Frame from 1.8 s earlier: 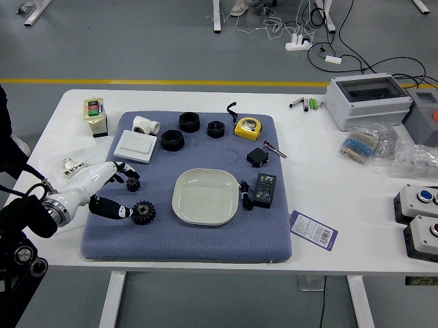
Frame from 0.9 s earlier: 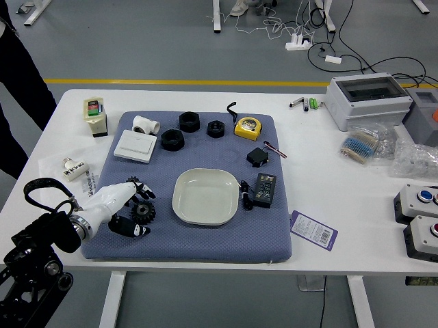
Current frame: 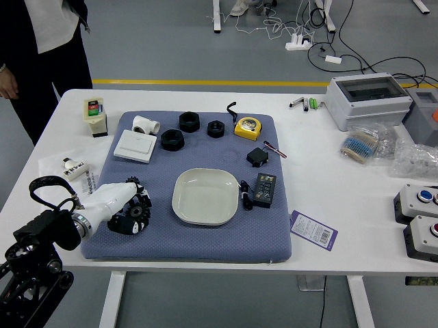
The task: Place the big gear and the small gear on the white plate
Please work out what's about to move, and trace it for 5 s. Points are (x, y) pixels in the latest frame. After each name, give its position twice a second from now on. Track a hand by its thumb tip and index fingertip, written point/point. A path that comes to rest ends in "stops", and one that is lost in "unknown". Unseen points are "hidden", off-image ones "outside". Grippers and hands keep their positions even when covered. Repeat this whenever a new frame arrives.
big black gear: (138, 212) (175, 195) (202, 190) (211, 194) stops
white and black robot hand: (142, 226)/(150, 206) (177, 211)/(188, 188) (203, 207)/(216, 184) (207, 210)/(220, 183) (198, 201)/(211, 166) (160, 193)/(170, 165) (141, 189)/(151, 171) (136, 189)/(146, 176) (134, 191)/(144, 179) (134, 193)/(145, 178) (137, 192)/(147, 172)

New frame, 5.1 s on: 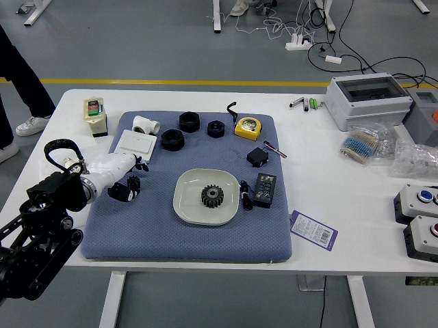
small black gear: (133, 184) (133, 184) (133, 184) (133, 183) (136, 179) (156, 170) (196, 167) (206, 177) (213, 187) (214, 191) (214, 193)
white and black robot hand: (138, 192)/(148, 171) (135, 197)/(144, 176) (133, 195)/(143, 177) (132, 193)/(142, 179) (135, 189)/(144, 175) (155, 181)/(165, 166) (194, 178)/(205, 163) (201, 191)/(216, 174) (206, 202)/(220, 183) (207, 206)/(222, 185) (209, 200)/(224, 180)

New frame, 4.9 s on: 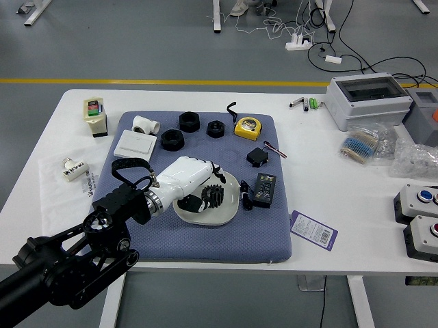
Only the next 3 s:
white and black robot hand: (209, 204)/(225, 182) (209, 188)/(220, 168) (167, 150)/(170, 125) (131, 129)/(126, 103) (112, 133)/(100, 113) (104, 128)/(97, 117) (100, 117)/(98, 112)

